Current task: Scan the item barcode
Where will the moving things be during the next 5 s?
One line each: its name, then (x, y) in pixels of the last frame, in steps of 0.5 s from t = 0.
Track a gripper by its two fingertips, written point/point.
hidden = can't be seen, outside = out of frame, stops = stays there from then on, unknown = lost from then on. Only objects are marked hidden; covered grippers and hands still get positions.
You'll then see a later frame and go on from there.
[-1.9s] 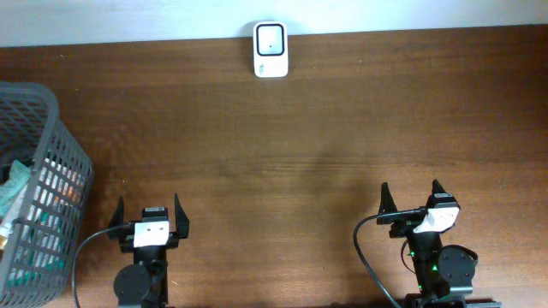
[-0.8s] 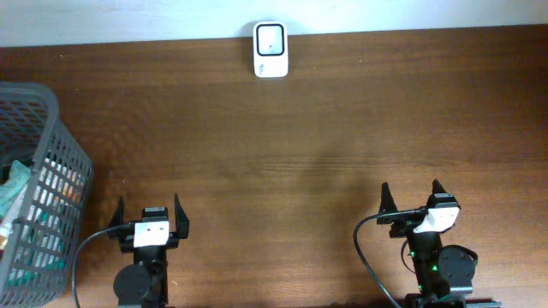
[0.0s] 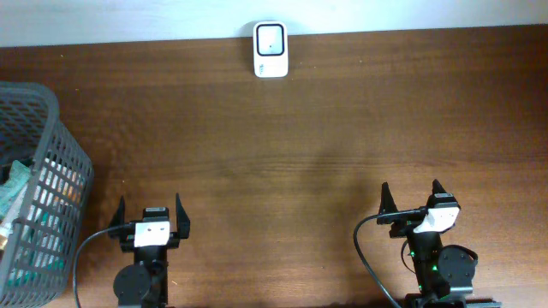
white tube with gold cap: (14, 212) (14, 212) hidden (14, 212) (14, 212) hidden hidden (39, 86) (277, 123) (336, 139) (340, 149)
robot's left gripper: (126, 196)/(175, 195) (106, 140)/(166, 146) outside/(36, 79) outside/(18, 163) (12, 192)/(47, 185) (32, 196)/(50, 192) (24, 187)/(25, 186) (40, 69)/(41, 68) (282, 110)/(283, 110) (343, 132)/(344, 132) (289, 98)/(327, 101)

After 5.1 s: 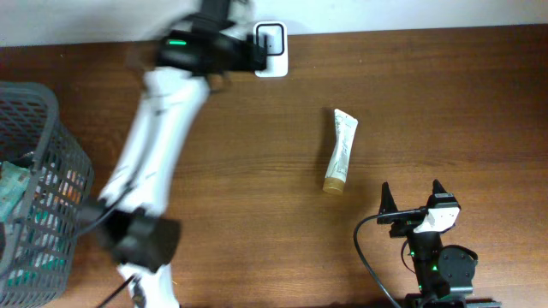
small orange packet: (68, 193) (68, 193) (68, 193) (68, 193) (70, 190) hidden (289, 145) (293, 155) (295, 161) stops
robot's left gripper: (236, 56)/(279, 56) outside (7, 192)/(37, 168) (48, 188)/(70, 178) (76, 174)/(76, 174) outside (275, 127)/(275, 127) (296, 142)/(332, 144) (168, 64)/(201, 56) outside outside/(28, 172)

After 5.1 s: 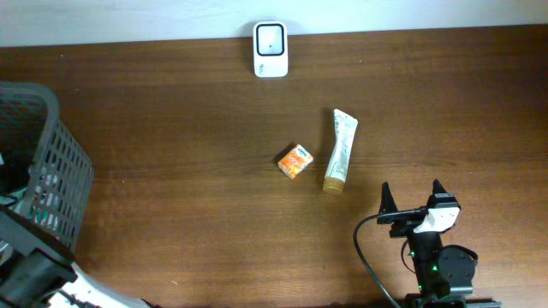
light teal wipes pack: hidden hidden hidden (148, 121) (250, 162) (259, 172) stops
robot's left gripper: outside/(33, 174) (7, 190)/(17, 186) outside (177, 113)/(179, 113) (232, 153)/(270, 164) outside/(50, 104) outside outside outside outside (94, 90)/(122, 79)

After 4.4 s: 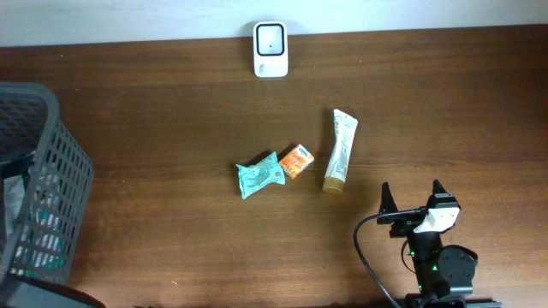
green and white 3M bag: (31, 218) (31, 218) (31, 218) (31, 218) (31, 218) (31, 218) (28, 213) (24, 205) (41, 166) (91, 119) (183, 150)
robot's left gripper: outside (41, 94)/(69, 80) (206, 122)/(231, 119) (219, 137)/(253, 137) (94, 86)/(148, 78) outside/(15, 159) (20, 209)/(56, 186) (39, 213)/(56, 203) outside (57, 96)/(57, 96) (186, 146)/(186, 146)

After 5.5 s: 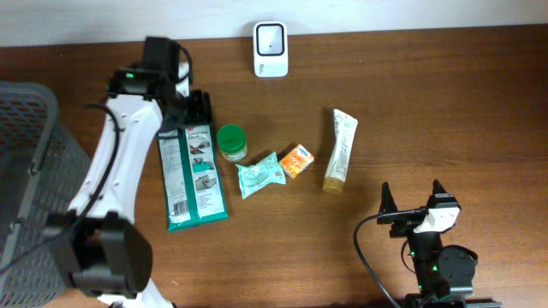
white tube with gold cap: (341, 151) (341, 151) (341, 151) (341, 151) (341, 151) (342, 149) (350, 145) (343, 144) (338, 152) (333, 160) (331, 159)
small orange packet: (295, 161) (295, 161) (295, 161) (295, 161) (295, 161) (295, 161) (296, 161) (297, 163) (298, 167) (300, 171) (300, 171)
robot's left gripper: (184, 124)/(212, 118) (177, 94)/(221, 99) stops
robot's right gripper: (386, 184)/(430, 182) (373, 189)/(415, 180) (358, 148)/(394, 141) (326, 152)/(344, 158) (314, 158)/(325, 160) (342, 185)/(359, 187) (367, 141)/(390, 144) (340, 140)/(358, 153) (342, 142)/(346, 144) (331, 160)/(349, 156) (333, 178)/(342, 176)

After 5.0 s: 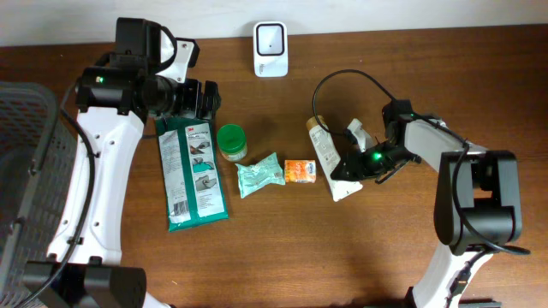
white tube with gold cap: (331, 159) (337, 124) (323, 89) (294, 57) (285, 36) (308, 58) (431, 137) (449, 163) stops
robot's left gripper: (176, 95)/(220, 100) (176, 95)/(220, 100) (176, 95)/(220, 100) (176, 95)/(220, 100) (176, 95)/(220, 100) (176, 95)/(220, 100) (176, 95)/(220, 100) (176, 95)/(220, 100) (161, 87)/(207, 93) (104, 100)/(150, 98) (105, 100)/(151, 97)
robot's right gripper: (333, 178)/(342, 176) (337, 145)/(337, 145) (338, 130)/(338, 130) (286, 66)/(287, 66) (294, 55)/(294, 55) (309, 58)/(309, 57) (426, 153)/(426, 153) (410, 146)/(432, 148) (315, 148)/(329, 140) (307, 154)/(319, 145) (308, 171)/(309, 170)

